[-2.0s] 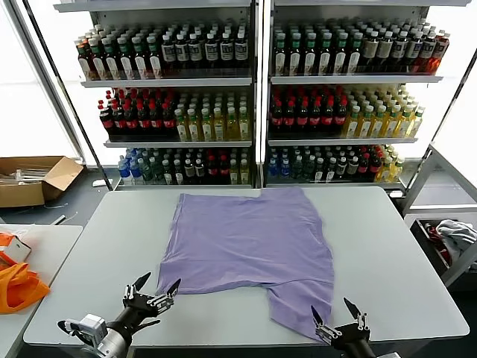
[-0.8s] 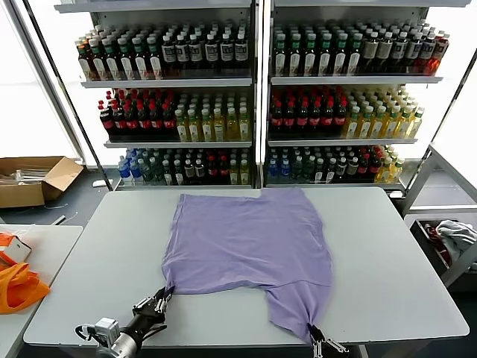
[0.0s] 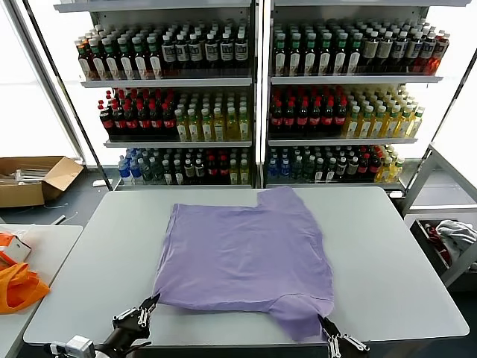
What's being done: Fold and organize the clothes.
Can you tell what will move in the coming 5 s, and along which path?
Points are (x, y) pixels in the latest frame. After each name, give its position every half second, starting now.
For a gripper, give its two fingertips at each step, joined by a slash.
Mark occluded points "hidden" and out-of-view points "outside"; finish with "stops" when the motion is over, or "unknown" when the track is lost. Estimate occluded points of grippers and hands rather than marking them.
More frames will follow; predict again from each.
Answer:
purple T-shirt: (249, 259) (247, 247) (246, 240) (245, 240) (246, 240) (246, 240) (242, 250) (236, 261) (231, 273) stops
robot's left gripper: (160, 291)/(162, 291) (168, 269)/(170, 270) (163, 245)/(169, 247) (154, 248)/(175, 255) (161, 262)/(180, 268) (167, 267)/(172, 268) (165, 278)/(167, 278) (148, 299)/(149, 300) (126, 299)/(139, 302) (111, 262)/(138, 271) (125, 235)/(148, 242)
robot's right gripper: (324, 298)/(321, 299) (321, 250)/(319, 250) (305, 236)/(297, 237) (334, 250)/(309, 253) (338, 272)/(319, 274) (325, 278)/(323, 278) (322, 285)/(320, 286) (319, 310)/(317, 310) (332, 302)/(318, 306) (331, 245)/(304, 252) (304, 210)/(281, 217)

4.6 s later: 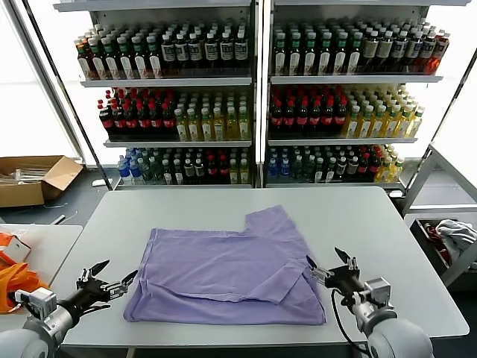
purple T-shirt: (230, 275) (230, 275) (230, 275) (230, 275) (230, 275) (228, 274) (228, 279) (229, 286) (229, 291) stops
robot's left gripper: (113, 255)/(140, 264) (127, 231)/(151, 238) (139, 224)/(160, 230) (147, 225)/(164, 230) (159, 226)/(164, 227) (157, 221)/(158, 221) (153, 229)/(154, 230) (149, 266)/(150, 267) (131, 266)/(147, 273) (128, 271)/(157, 275) (131, 280)/(158, 279)
robot's right gripper: (325, 236)/(298, 242) (302, 206)/(279, 212) (293, 205)/(272, 209) (279, 211)/(264, 215) (272, 213)/(270, 213) (274, 203)/(272, 203) (288, 215)/(287, 215) (304, 262)/(302, 263) (327, 259)/(311, 263) (350, 259)/(320, 265) (356, 262)/(325, 269)

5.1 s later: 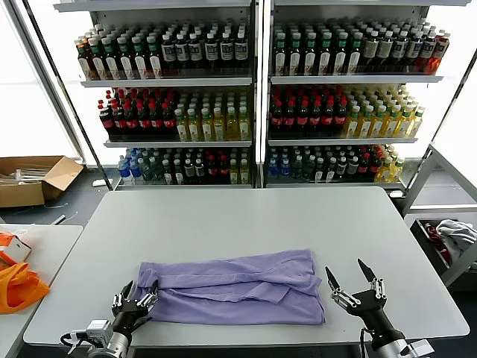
purple T-shirt: (229, 291) (230, 291) (199, 288) (148, 282) (174, 284) (177, 286) (180, 287) (180, 287) (180, 287) (178, 287) (130, 274)
robot's left gripper: (135, 282)/(159, 280) (147, 283)/(153, 282) (111, 266)/(113, 266) (78, 231)/(80, 231) (168, 247)/(170, 247) (207, 275)/(214, 277) (177, 246)/(201, 250) (124, 253)/(152, 253) (136, 270)/(158, 268) (149, 271)/(155, 271) (96, 249)/(98, 249)

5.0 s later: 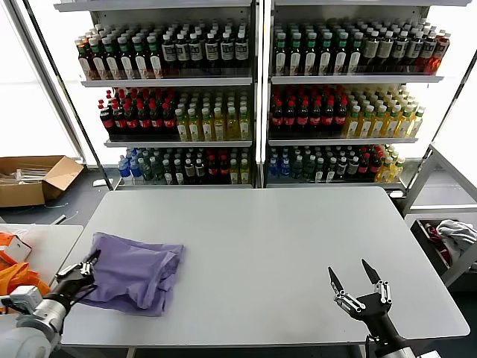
purple T-shirt: (130, 274) (111, 268) (130, 266) (175, 267) (203, 268) (205, 267) (208, 266) (222, 264) (253, 260) (278, 257) (278, 257)
robot's left gripper: (96, 249)/(98, 249) (72, 229)/(74, 229) (177, 243)/(179, 243) (223, 245)/(230, 244) (198, 228)/(217, 224) (152, 214)/(175, 207) (132, 211)/(156, 203) (126, 212)/(150, 204) (133, 217)/(156, 209) (138, 217)/(162, 211) (172, 231)/(195, 230)
robot's right gripper: (359, 262)/(327, 269) (358, 263)/(327, 270) (352, 267)/(321, 274) (331, 272)/(301, 278) (279, 276)/(252, 277) (232, 280)/(215, 281) (225, 271)/(222, 271) (262, 264)/(260, 264) (304, 255)/(302, 256) (330, 238)/(315, 246) (348, 228)/(319, 239)

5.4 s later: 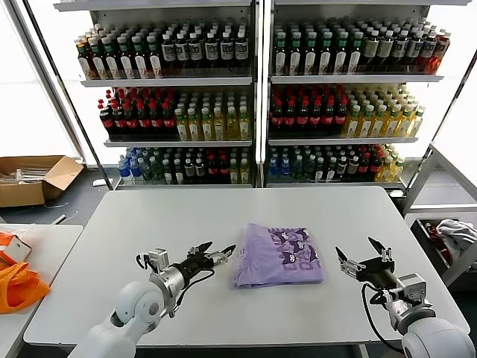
robot's left gripper: (213, 242)/(234, 245) (227, 236)/(247, 239) (240, 229)/(259, 231) (248, 233)/(257, 234) (246, 232)/(248, 233) (251, 231)/(253, 232) (238, 220)/(246, 225) (213, 215)/(236, 226) (161, 214)/(189, 219) (94, 229)/(127, 229) (73, 237)/(110, 237)
robot's right gripper: (368, 241)/(337, 249) (374, 249)/(342, 257) (379, 249)/(346, 256) (379, 246)/(346, 253) (377, 242)/(344, 249) (375, 242)/(342, 249) (369, 242)/(336, 248) (362, 237)/(329, 243) (366, 246)/(334, 251) (365, 256)/(334, 261) (364, 258)/(332, 262)

